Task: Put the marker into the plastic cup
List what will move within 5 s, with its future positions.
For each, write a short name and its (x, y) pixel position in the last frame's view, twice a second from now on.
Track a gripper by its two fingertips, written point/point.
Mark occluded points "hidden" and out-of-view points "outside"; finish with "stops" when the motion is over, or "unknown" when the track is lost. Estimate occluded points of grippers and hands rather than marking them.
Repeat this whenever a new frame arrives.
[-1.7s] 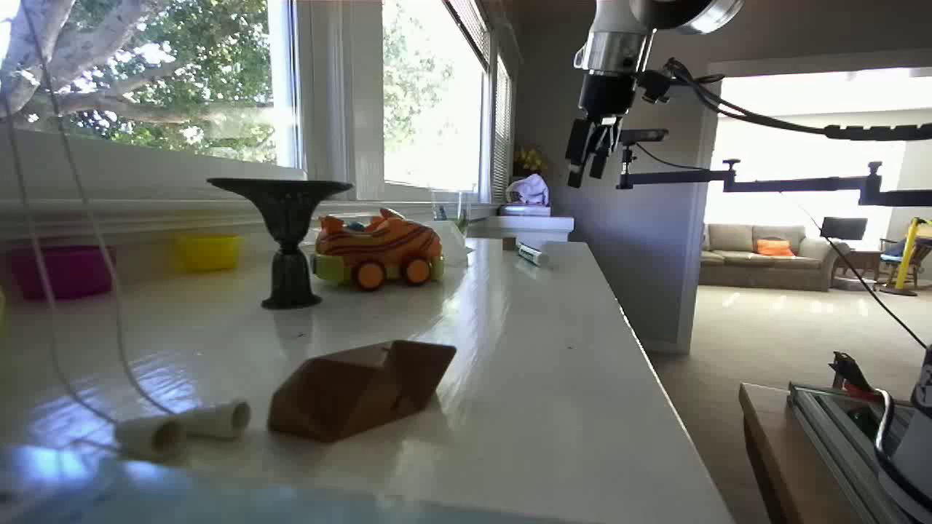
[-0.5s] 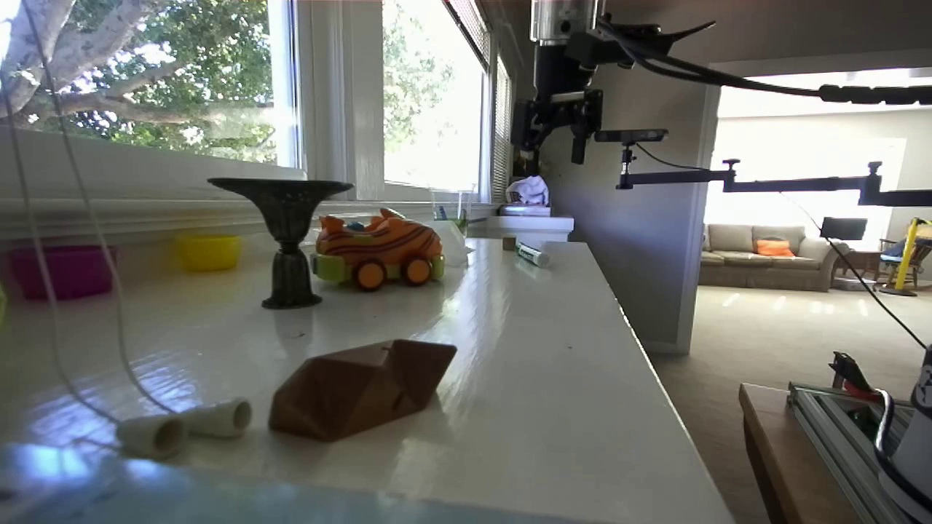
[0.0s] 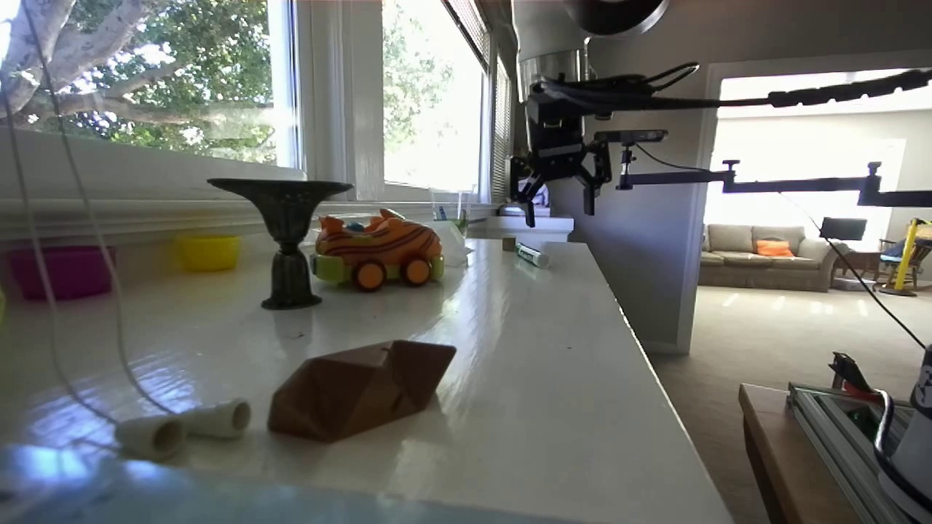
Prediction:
gripper: (587, 212)/(534, 224) (543, 232)/(485, 228) (514, 242)/(453, 230) (526, 220)/(464, 212) (548, 216)/(487, 217) (554, 219)/(498, 225) (547, 235)/(493, 239) (551, 238)/(497, 241) (555, 246)/(508, 248) (538, 253)/(520, 253) (532, 251)/(520, 251)

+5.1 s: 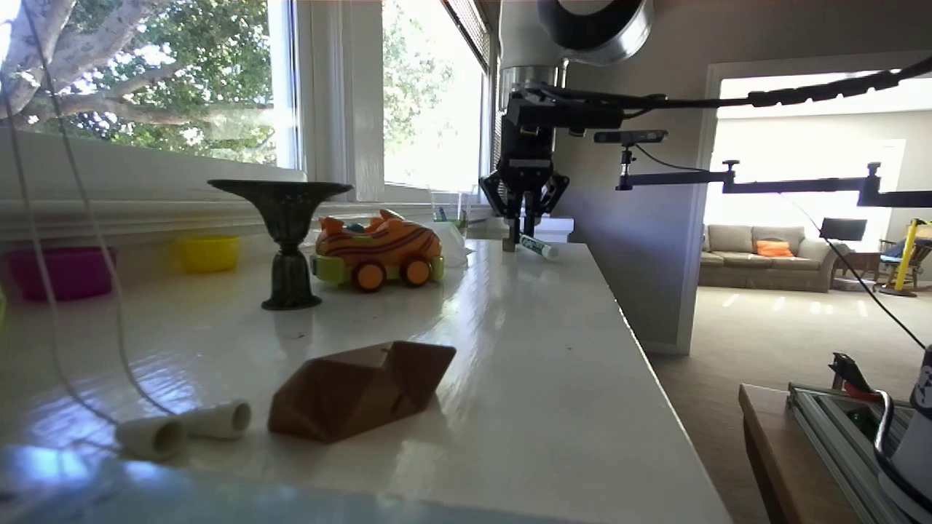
white marker with green cap: (534, 245) (491, 184) (465, 148) hidden hidden hidden hidden (460, 158) (451, 167) (438, 197) (439, 201)
gripper: (528, 242)/(517, 243) (476, 152)/(466, 155) (440, 133)/(433, 138) (421, 112)/(415, 119) (419, 91)/(412, 99) (466, 114)/(458, 121) (465, 136)/(456, 142) (451, 123)/(442, 127) (441, 133)/(432, 137) (424, 161)/(416, 164) (426, 164)/(405, 170)

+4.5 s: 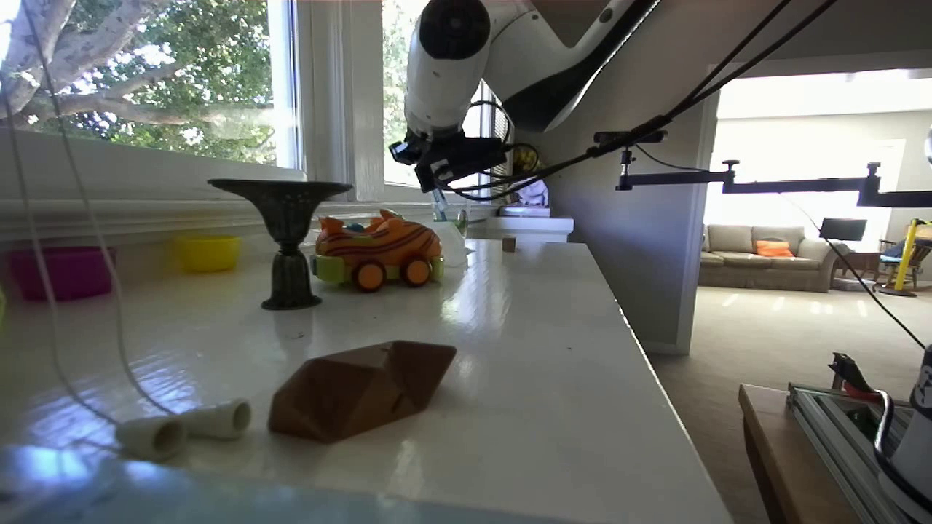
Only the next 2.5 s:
gripper: (425, 158)/(416, 162) (425, 166)/(406, 172) (444, 138)/(402, 149) (438, 137)/(390, 142) (404, 140)/(344, 132) (433, 160)/(375, 148)

